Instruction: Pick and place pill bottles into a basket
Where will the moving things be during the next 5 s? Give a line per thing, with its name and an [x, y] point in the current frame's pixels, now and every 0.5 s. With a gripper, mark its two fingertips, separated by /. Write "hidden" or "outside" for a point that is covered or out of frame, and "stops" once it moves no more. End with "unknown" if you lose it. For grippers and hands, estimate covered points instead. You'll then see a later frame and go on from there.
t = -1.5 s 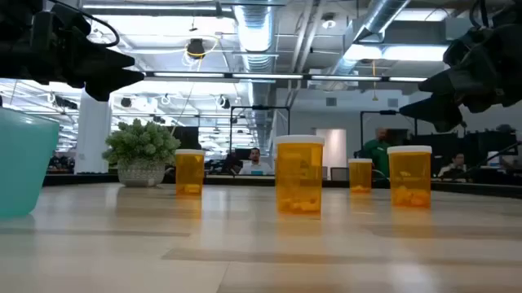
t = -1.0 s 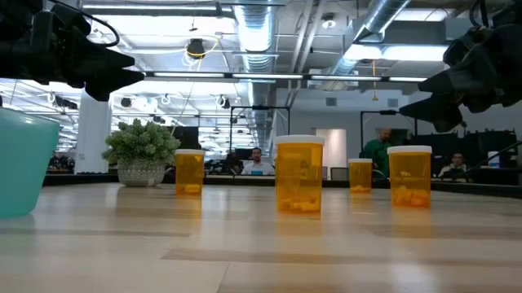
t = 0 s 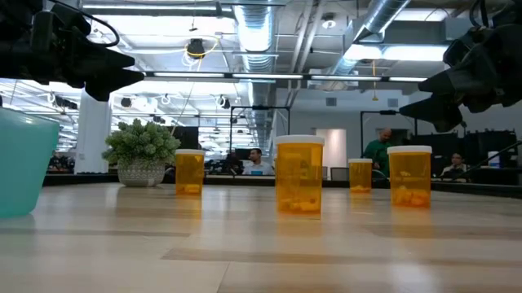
robot's right gripper: [418, 89]/[400, 111] [418, 89]/[400, 111] [406, 60]/[395, 95] [395, 84]/[393, 108] [379, 126]/[387, 133] [345, 148]/[362, 147] [338, 153]/[363, 153] [342, 159]/[366, 159] [343, 163]/[367, 163] [337, 189]/[359, 185] [342, 186]/[357, 183]

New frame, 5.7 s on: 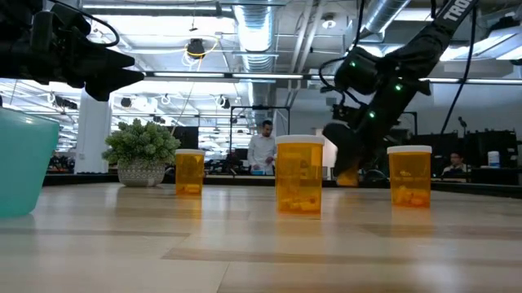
orange pill bottle with white cap: [348, 168] [291, 104] [245, 32] [155, 10] [61, 27] [31, 77] [35, 92] [29, 95] [28, 97] hidden hidden
robot's right gripper: [332, 176]/[342, 175] [270, 105]/[279, 111] [227, 3]/[233, 21] outside outside/[12, 10] outside outside/[13, 99] outside outside outside/[12, 98] outside/[22, 79]

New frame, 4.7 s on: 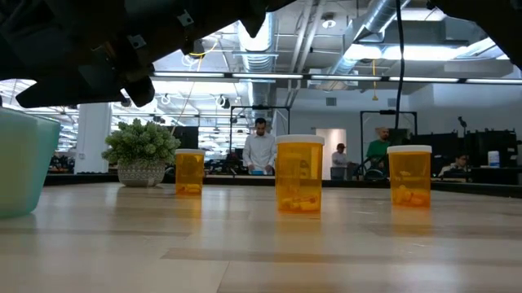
orange pill bottle with white cap: [409, 177] [409, 177] [409, 177] [409, 177] [409, 177] [409, 177] [409, 177] [409, 177] [409, 177] [409, 177] [394, 151]
robot's right gripper: outside/[12, 98] [63, 88]/[80, 105] [166, 19]/[161, 48] outside outside outside outside [404, 78]/[391, 97] [435, 137]/[420, 148] [424, 169]/[411, 172] [406, 172]/[396, 176]

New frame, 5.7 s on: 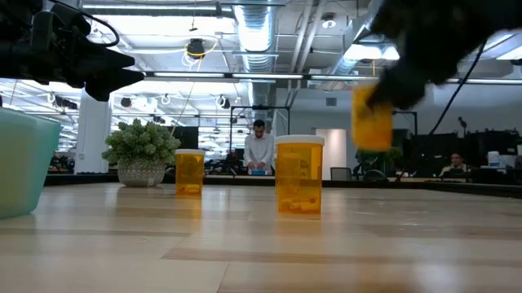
orange pill bottle with white cap: [373, 115] hidden hidden hidden hidden [2, 77] hidden hidden hidden hidden hidden
robot's right gripper: [366, 104]/[357, 116] outside outside outside outside outside outside outside [223, 34]/[207, 58] [285, 92]/[275, 103] [300, 114]/[291, 125]

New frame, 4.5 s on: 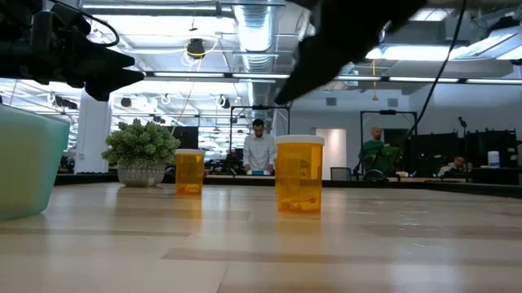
robot's right gripper: [285, 92]/[275, 103] [300, 114]/[291, 125] [293, 89]/[283, 113] outside/[223, 17] outside/[223, 37] [234, 28]/[229, 58] [229, 26]/[226, 47] [228, 30]/[226, 40] [243, 36]/[233, 73] [306, 113]/[287, 133] [333, 154]/[302, 163]

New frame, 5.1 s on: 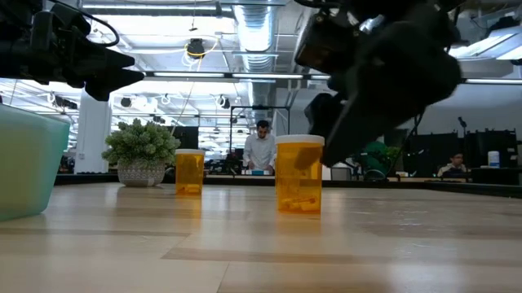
orange pill bottle with white cap: [299, 174] [299, 174] [269, 139] [223, 70] hidden hidden hidden hidden hidden hidden hidden
robot's right gripper: [324, 164]/[296, 169] [303, 156]/[286, 165] [275, 129]/[265, 140] outside outside outside outside outside outside outside outside

